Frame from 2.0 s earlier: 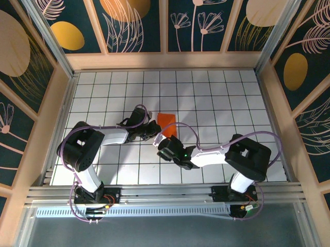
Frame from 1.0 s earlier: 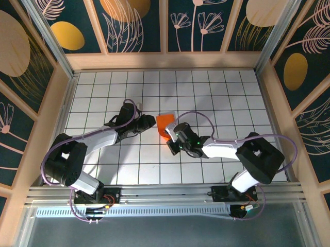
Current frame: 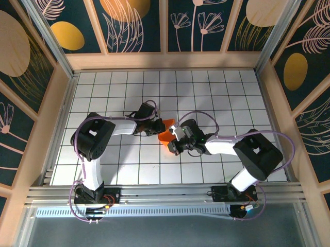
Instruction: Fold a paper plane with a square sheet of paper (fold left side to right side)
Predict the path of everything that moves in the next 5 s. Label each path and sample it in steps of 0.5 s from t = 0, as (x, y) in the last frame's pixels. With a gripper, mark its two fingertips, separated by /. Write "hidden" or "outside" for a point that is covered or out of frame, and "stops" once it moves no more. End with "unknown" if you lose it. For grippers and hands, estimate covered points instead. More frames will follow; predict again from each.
robot's left gripper: (165, 130)/(165, 130) (164, 130)/(164, 130) (164, 130)/(164, 130) (165, 130)/(165, 130) (165, 130)/(165, 130) (165, 130)/(165, 130) (165, 130)/(165, 130) (165, 130)/(165, 130) (165, 130)/(165, 130) (165, 130)/(165, 130) (158, 123)/(161, 123)
robot's right gripper: (168, 147)/(168, 147) (170, 143)/(170, 143) (172, 142)/(172, 142) stops

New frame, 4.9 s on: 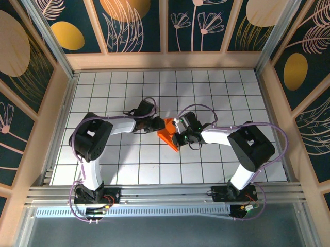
robot's left gripper: (161, 127)/(164, 126) (161, 130)/(161, 130) (166, 136)/(166, 136) stops
robot's right gripper: (174, 141)/(174, 141) (173, 141)/(173, 141) (172, 141)/(172, 141) (172, 141)/(172, 140) (172, 141)/(172, 141) (172, 141)/(172, 141) (171, 140)/(173, 140) (175, 137)/(177, 137) (172, 147)/(172, 147) (173, 150)/(173, 150) (173, 151)/(173, 151)

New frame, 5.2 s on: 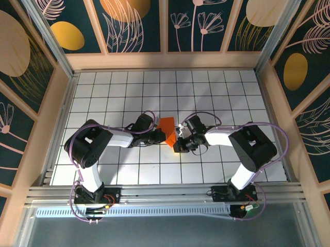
robot's left gripper: (165, 139)/(165, 139) (165, 139)/(165, 139) (165, 139)/(165, 139) (165, 138)/(165, 138) (165, 134)/(165, 134) (170, 141)/(170, 141) (171, 143)/(171, 143) (171, 143)/(171, 143) (171, 143)/(171, 143) (168, 140)/(168, 140) (159, 133)/(159, 133)

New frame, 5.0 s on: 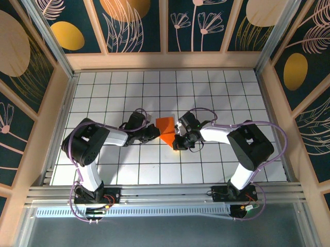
orange paper sheet: (167, 131) (167, 131) (167, 131) (166, 131) (166, 131) (166, 131) (166, 131) (166, 130) (166, 128) (166, 125) (167, 124)
robot's left gripper: (160, 134)/(160, 134) (147, 127)/(147, 127) (165, 136)/(165, 136) (166, 137)/(166, 137) (166, 136)/(166, 136) (166, 136)/(166, 136) (166, 136)/(166, 136) (166, 136)/(166, 136) (165, 134)/(165, 134) (167, 127)/(168, 126) (153, 115)/(156, 112)
robot's right gripper: (174, 149)/(175, 149) (174, 149)/(174, 149) (174, 149)/(174, 149) (174, 149)/(174, 149) (173, 146)/(173, 146) (169, 146)/(169, 146) (169, 146)/(169, 146) (173, 150)/(173, 150) (181, 146)/(183, 146) (180, 127)/(189, 127) (173, 127)/(180, 126)

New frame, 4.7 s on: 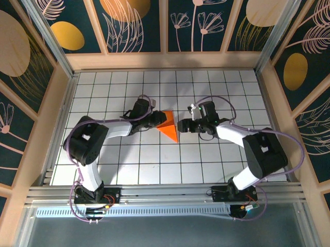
robot's left gripper: (163, 119)/(166, 118) (148, 121)/(152, 119) (147, 121)/(152, 118) (152, 121)/(156, 117) (156, 120)/(159, 118) (159, 117)/(159, 117) (159, 118)/(159, 118) (161, 118)/(161, 118) (161, 118)/(161, 118) (156, 118)/(159, 116) (137, 118)/(141, 114)
robot's right gripper: (178, 127)/(186, 126) (170, 127)/(176, 126) (170, 126)/(172, 126) (171, 122)/(171, 122) (172, 122)/(172, 122) (175, 121)/(181, 121) (169, 128)/(178, 124) (165, 137)/(173, 133) (167, 137)/(174, 133) (171, 135)/(171, 135) (171, 137)/(171, 137)

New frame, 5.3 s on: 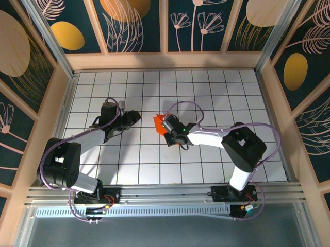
robot's left gripper: (136, 119)/(140, 116) (143, 125)/(146, 122) (151, 130)/(155, 126) (153, 131)/(157, 127) (158, 129)/(162, 126) stops
robot's right gripper: (171, 136)/(172, 136) (171, 136)/(171, 136) (168, 137)/(168, 137) (168, 138)/(168, 138) (168, 138)/(168, 138) (168, 139)/(168, 139) (168, 138)/(168, 138) (166, 137)/(170, 137) (166, 134)/(171, 133) (163, 136)/(168, 136) (163, 136)/(166, 135)

